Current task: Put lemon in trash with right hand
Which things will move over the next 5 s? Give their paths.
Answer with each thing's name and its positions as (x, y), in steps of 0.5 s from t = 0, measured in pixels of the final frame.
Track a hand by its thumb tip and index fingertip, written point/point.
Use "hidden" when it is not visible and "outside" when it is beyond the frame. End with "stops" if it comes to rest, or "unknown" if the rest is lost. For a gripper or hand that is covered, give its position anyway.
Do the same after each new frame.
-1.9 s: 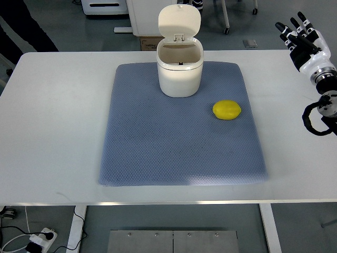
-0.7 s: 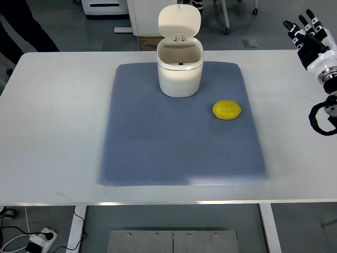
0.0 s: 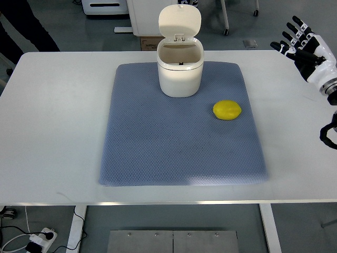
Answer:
black and white robot hand: (271, 44)/(294, 17) (264, 80)/(282, 44) (256, 108)/(269, 65) (246, 118)/(255, 73) (236, 121)/(241, 79) (225, 125)/(227, 84) (219, 122)/(218, 87) (221, 122)/(217, 91) (222, 121)/(217, 95) (220, 120)/(216, 99) (220, 117)/(216, 98)

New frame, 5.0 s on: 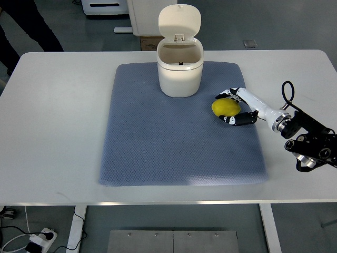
yellow lemon: (226, 108) (227, 102) (228, 89) (235, 58) (222, 43) (201, 40) (192, 39) (189, 40) (190, 41) stops
black and white robot hand: (220, 117)/(216, 98) (220, 111)/(217, 92) (221, 98)/(218, 78) (228, 68)/(225, 46) (215, 53)/(211, 31) (194, 50)/(191, 28) (185, 49)/(181, 28) (181, 49)/(178, 29) (183, 50)/(180, 30) (184, 51)/(181, 30) (185, 55)/(183, 25)

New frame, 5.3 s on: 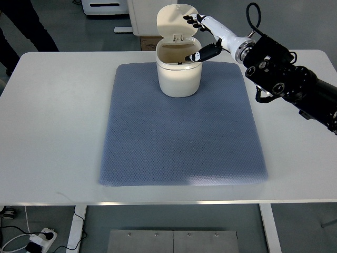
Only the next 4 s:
black and white robot hand: (185, 59)/(184, 17) (188, 65)/(188, 17) (205, 64)/(208, 15) (223, 59)/(237, 15) (235, 62)/(255, 29) (245, 63)/(270, 42) (250, 60)/(271, 54) (249, 65)/(268, 62) (249, 73)/(270, 66)

